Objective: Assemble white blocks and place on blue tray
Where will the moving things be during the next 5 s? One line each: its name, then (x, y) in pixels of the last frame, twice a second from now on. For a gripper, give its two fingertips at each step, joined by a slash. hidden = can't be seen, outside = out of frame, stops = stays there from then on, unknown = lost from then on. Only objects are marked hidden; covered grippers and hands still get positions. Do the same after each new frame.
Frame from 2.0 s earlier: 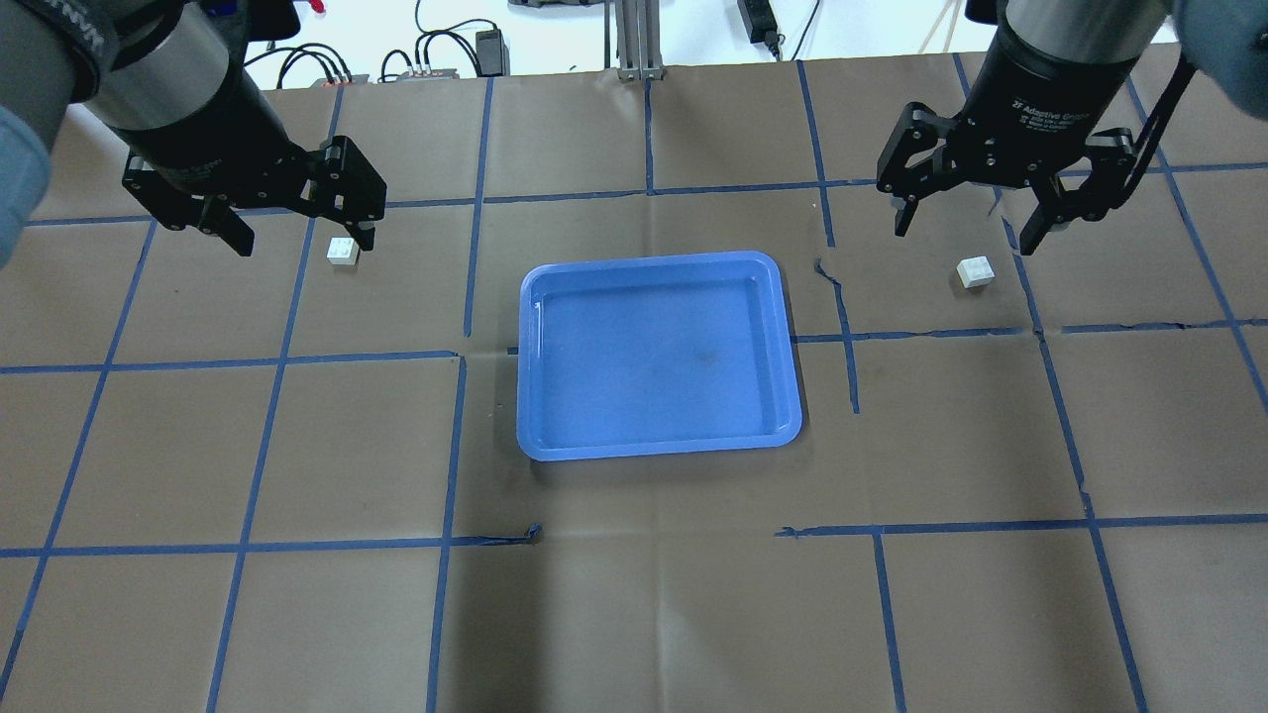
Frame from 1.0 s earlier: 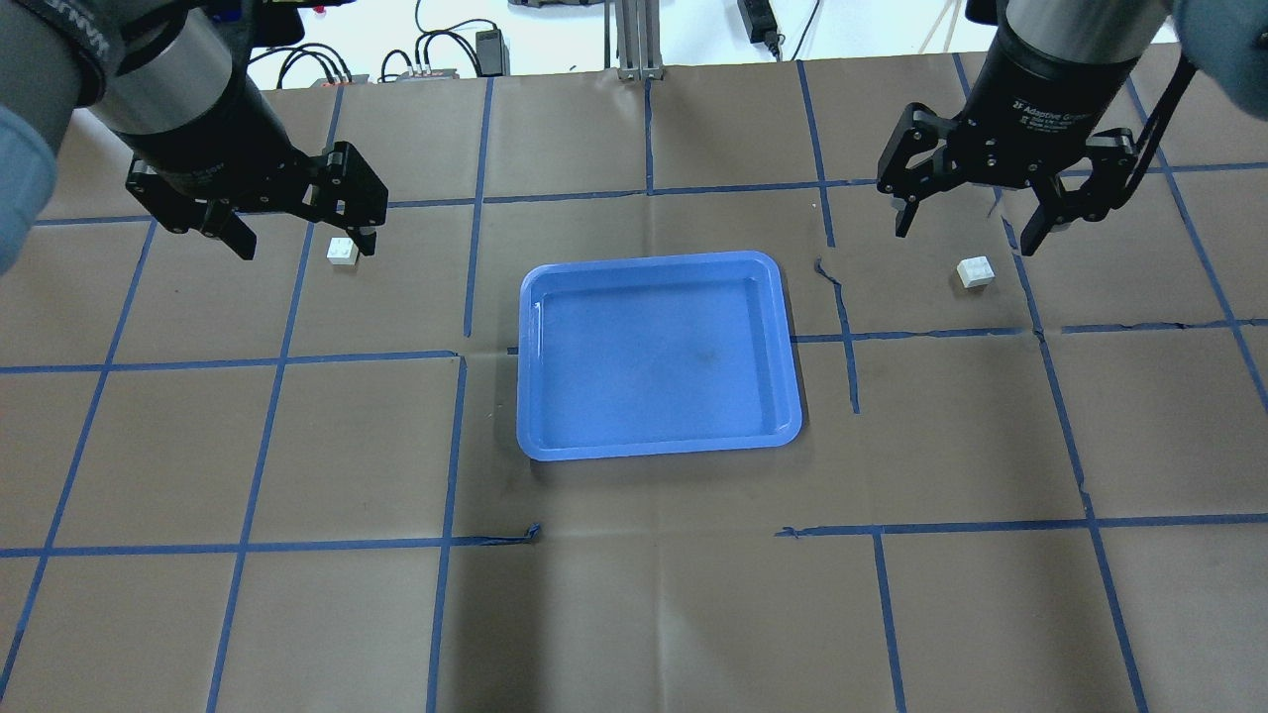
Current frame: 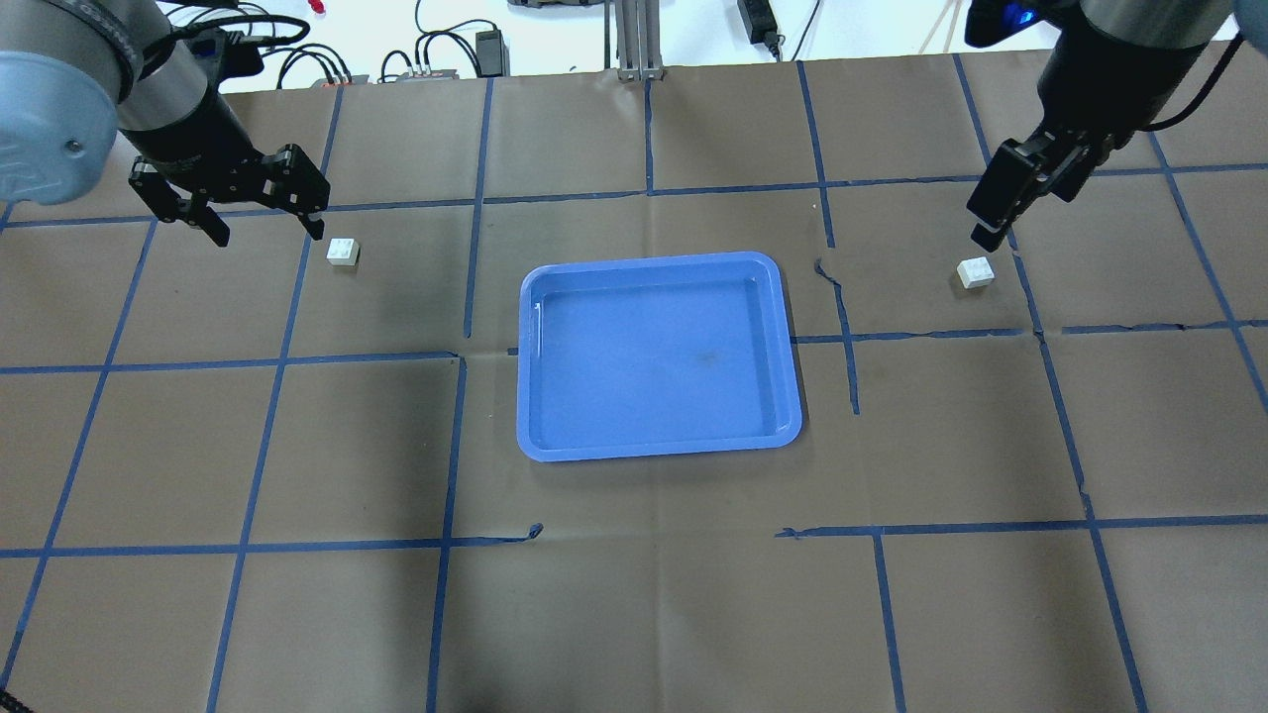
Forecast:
white block: (343, 252) (343, 252) (343, 252) (343, 252) (341, 252) (337, 254) (404, 253) (471, 252) (535, 286) (597, 338) (641, 376)
white block: (973, 273) (973, 273) (973, 273) (973, 273) (973, 273) (973, 273) (972, 272) (971, 272) (971, 261) (971, 246) (971, 236)
robot's left gripper: (231, 241)/(318, 234) (277, 237)/(345, 239) (293, 247)/(353, 248) (300, 248)/(358, 247) (312, 246)/(359, 245) (330, 255)/(352, 255) (368, 243)/(390, 246) (471, 237)/(487, 252) (580, 282)/(589, 303) (624, 340)/(629, 363) (651, 363)/(653, 386)
robot's right gripper: (978, 244)/(1052, 200) (1071, 232)/(1083, 165) (1125, 218)/(1091, 150) (1080, 241)/(1047, 177) (1024, 275)/(993, 218) (998, 289)/(971, 234) (995, 291)/(969, 237) (986, 283)/(969, 247) (982, 275)/(971, 252) (979, 260)/(970, 238) (984, 242)/(977, 219)

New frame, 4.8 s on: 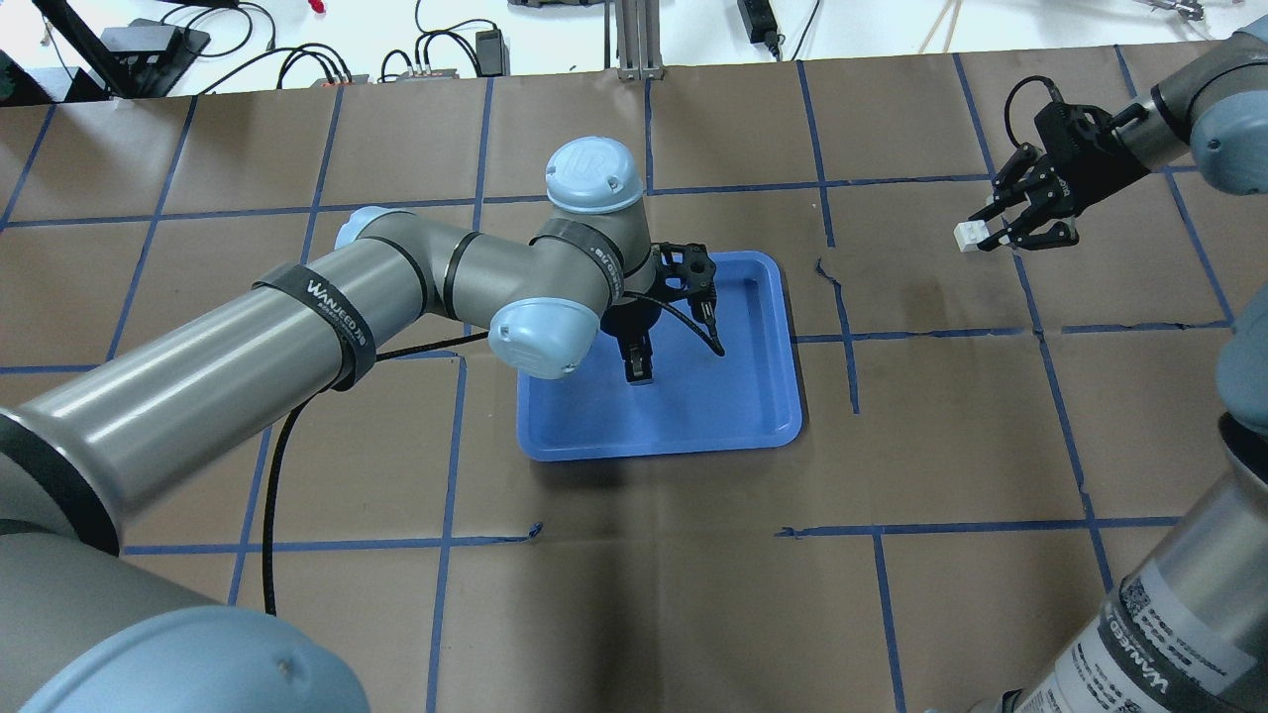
white block: (971, 236) (971, 236) (961, 259) (938, 278) (909, 289) (837, 290) (745, 298) (704, 317) (691, 341) (680, 359) (677, 366)
robot's left gripper: (646, 358)/(649, 381) (652, 365)/(655, 388) (650, 364)/(654, 390) (645, 332)/(654, 391) (602, 300)/(616, 364) (490, 279)/(516, 346) (373, 272)/(430, 330) (319, 262)/(408, 294) (277, 263)/(382, 264) (272, 262)/(378, 257) (271, 261)/(377, 255)
robot's right gripper: (983, 243)/(976, 220) (979, 251)/(974, 227) (971, 275)/(966, 249) (946, 303)/(941, 276) (907, 302)/(903, 274) (848, 300)/(844, 272) (756, 308)/(753, 282) (696, 334)/(696, 309) (692, 359)/(692, 335) (684, 374)/(684, 350) (681, 385)/(680, 360)

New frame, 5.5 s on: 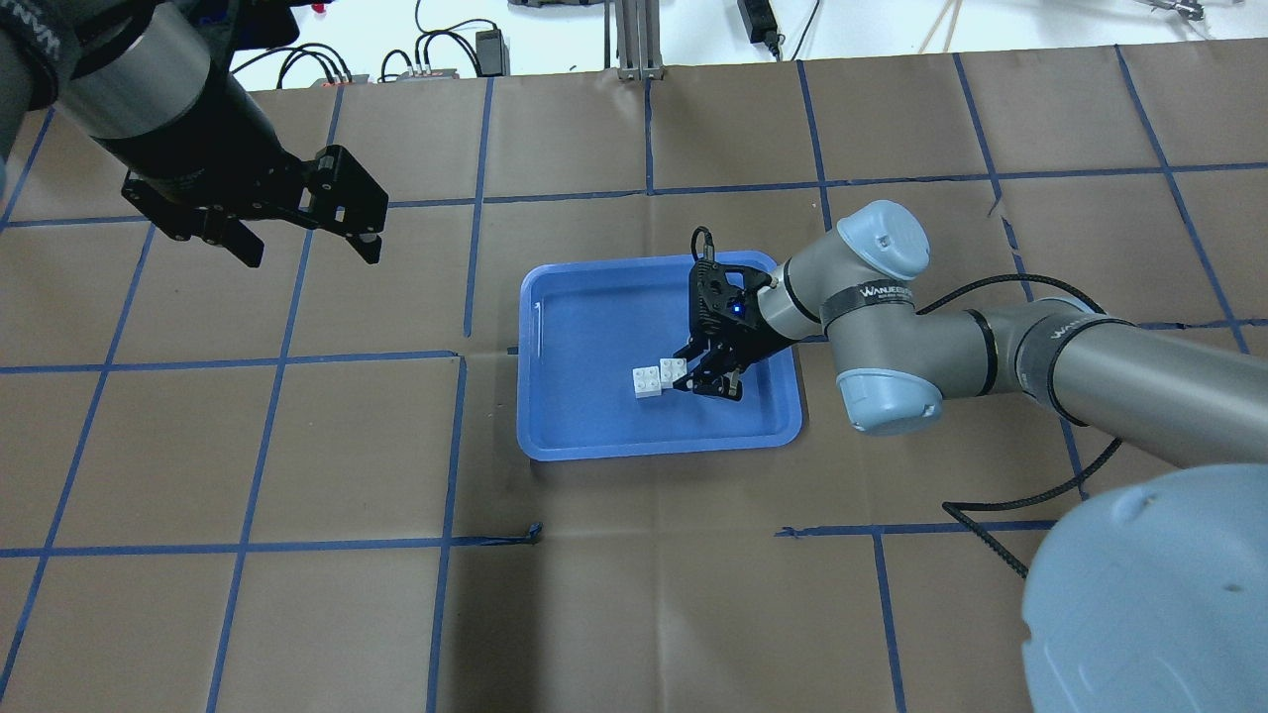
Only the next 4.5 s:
robot's right gripper: (680, 386)/(680, 362) (679, 386)/(680, 362) (679, 388)/(680, 364) (680, 392)/(680, 360) (680, 393)/(680, 359) (683, 391)/(691, 335) (706, 377)/(727, 319) (752, 345)/(797, 299) (812, 292)/(885, 265) (867, 260)/(963, 253)

